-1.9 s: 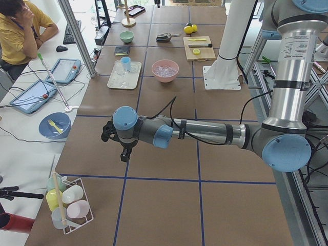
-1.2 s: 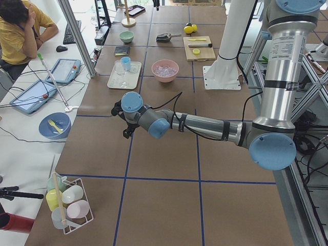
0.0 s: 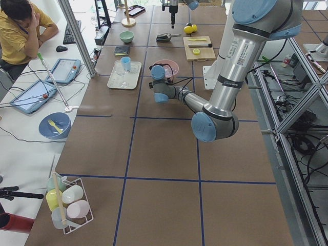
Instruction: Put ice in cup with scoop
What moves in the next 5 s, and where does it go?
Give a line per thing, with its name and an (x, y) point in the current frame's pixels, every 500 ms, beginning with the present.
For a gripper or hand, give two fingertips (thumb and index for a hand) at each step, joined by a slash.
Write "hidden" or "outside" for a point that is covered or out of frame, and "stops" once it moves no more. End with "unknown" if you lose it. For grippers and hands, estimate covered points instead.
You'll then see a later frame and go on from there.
metal scoop: (166, 37) (166, 37) (165, 37) (164, 35) (163, 32) (162, 35) (162, 41) (162, 47) (164, 51) (166, 53) (167, 56)
robot's right gripper: (176, 31)/(176, 27) (179, 37)/(179, 32) (180, 40)/(180, 36) (181, 40)/(181, 38) (178, 34)/(177, 33) (176, 33)/(174, 32) (173, 39)/(171, 38) (172, 40)/(170, 39) (175, 39)/(172, 38) (176, 39)/(173, 38) (175, 42)/(173, 41)

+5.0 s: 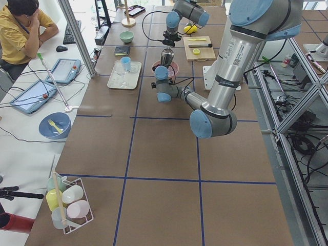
metal scoop: (167, 56) (167, 57) (166, 57) (166, 57) (166, 56) (166, 60) (166, 64) (166, 65) (166, 66) (166, 65) (163, 61)
hand on the left: (33, 16)/(37, 10) (34, 18)/(38, 11) (36, 19)/(38, 12) (37, 20)/(39, 14) (37, 21)/(39, 15) (34, 18)/(36, 12) (32, 14)/(33, 8) (32, 14)/(35, 8) (33, 14)/(37, 8) (32, 14)/(35, 7) (32, 20)/(35, 16)
robot's left gripper: (157, 87)/(168, 85) (157, 87)/(168, 85) (157, 86)/(168, 84) (157, 86)/(168, 83) (157, 85)/(168, 83) (157, 85)/(168, 83) (157, 85)/(169, 83) (157, 85)/(169, 82) (157, 84)/(169, 82) (157, 81)/(169, 79) (157, 81)/(169, 79)
robot's right gripper: (175, 42)/(173, 41) (177, 45)/(174, 44) (176, 46)/(174, 45) (175, 43)/(172, 42) (175, 41)/(173, 41) (176, 45)/(174, 44) (175, 49)/(172, 49) (173, 53)/(171, 52) (173, 55)/(171, 55) stops

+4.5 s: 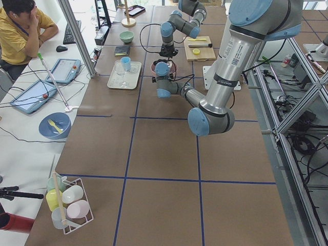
metal scoop: (166, 65) (162, 61) (159, 57) (156, 53) (140, 50) (135, 49) (131, 48) (132, 48) (134, 47) (135, 44) (137, 42)
hand on the left: (32, 14)/(35, 7) (32, 20)/(35, 17) (32, 27)/(35, 27) (32, 34)/(35, 37) (41, 41)/(44, 44) (43, 42)/(46, 45) (44, 43)/(47, 46) (44, 43)/(48, 46) (40, 36)/(43, 37) (33, 23)/(36, 21) (26, 12)/(28, 7)
robot's right gripper: (173, 58)/(171, 58) (173, 57)/(170, 57) (172, 55)/(170, 55) (167, 49)/(165, 49) (156, 44)/(154, 43) (148, 39)/(146, 38) (145, 36)/(143, 35) (146, 33)/(144, 32) (146, 29)/(144, 28) (146, 28)/(143, 27) (152, 31)/(150, 30)

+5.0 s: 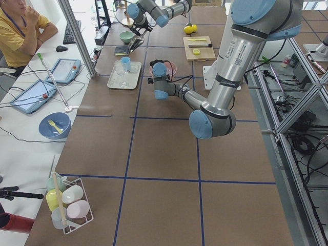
metal scoop: (136, 43) (144, 39) (152, 35) (158, 34) (161, 37) (161, 39) stops
hand on the left: (27, 12)/(29, 7) (23, 12)/(24, 6) (18, 11)/(20, 5) stops
robot's left gripper: (153, 83)/(165, 81) (147, 85)/(159, 83) (134, 99)/(146, 95) (129, 120)/(141, 114) (129, 125)/(141, 118) (128, 125)/(140, 118) (128, 128)/(140, 121) (124, 141)/(135, 131) (126, 158)/(134, 144) (136, 162)/(142, 146) (138, 168)/(142, 150)
robot's right gripper: (151, 31)/(149, 30) (163, 31)/(162, 29) (169, 35)/(169, 33) (176, 37)/(176, 35) (178, 41)/(178, 39) (177, 43)/(177, 42) (176, 44)/(177, 39) (166, 33)/(169, 27) (159, 17)/(161, 12) (158, 11)/(159, 6) (158, 9)/(158, 4)

